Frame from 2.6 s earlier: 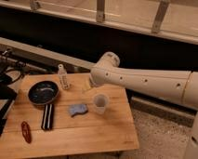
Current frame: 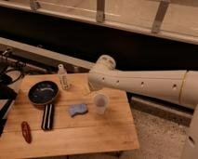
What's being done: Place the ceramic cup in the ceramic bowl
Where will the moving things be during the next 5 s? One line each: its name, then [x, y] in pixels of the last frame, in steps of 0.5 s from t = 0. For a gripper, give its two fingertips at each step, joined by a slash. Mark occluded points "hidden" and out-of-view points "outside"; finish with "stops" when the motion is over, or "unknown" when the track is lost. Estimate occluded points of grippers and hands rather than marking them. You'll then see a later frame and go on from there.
robot's right gripper: [85, 94]/[103, 84] [85, 98]/[103, 88] [85, 101]/[104, 91] [90, 98]/[97, 94] [85, 90]/[89, 87] [83, 92]/[92, 87] [82, 93]/[101, 83] [96, 95]/[117, 89] [95, 98]/[116, 93] [95, 101]/[116, 95] [101, 101]/[122, 97]

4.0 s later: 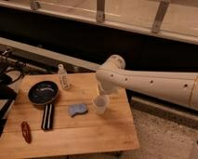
translucent white cup: [101, 104] [101, 104] [101, 104] [100, 104] [102, 103] [103, 102] [98, 96] [91, 90] [86, 90] [81, 90] [75, 90]
robot's right gripper: [95, 98]/[116, 93] [95, 101]/[116, 95] [101, 101]/[122, 97] [105, 102]/[122, 100] [108, 102]/[117, 101] [110, 98]/[113, 98] [104, 92]/[107, 91] [95, 87]/[98, 86] [89, 84]/[91, 83] [79, 82]/[81, 81] [71, 84]/[73, 82]

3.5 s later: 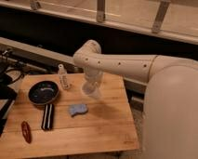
translucent white cup: [91, 90] [86, 90] [81, 90] [75, 90] [70, 91] [65, 91] [59, 91] [54, 91] [49, 91] [43, 91] [38, 91]
robot's right gripper: [95, 87]/[98, 86] [89, 84]/[91, 83] [79, 82]/[81, 81] [71, 84]/[73, 82] [64, 87]/[66, 85] [55, 88]/[58, 86] [57, 78]/[59, 76] [51, 76]/[53, 74] [47, 79]/[48, 79] [45, 82]/[46, 81] [42, 86]/[43, 85]

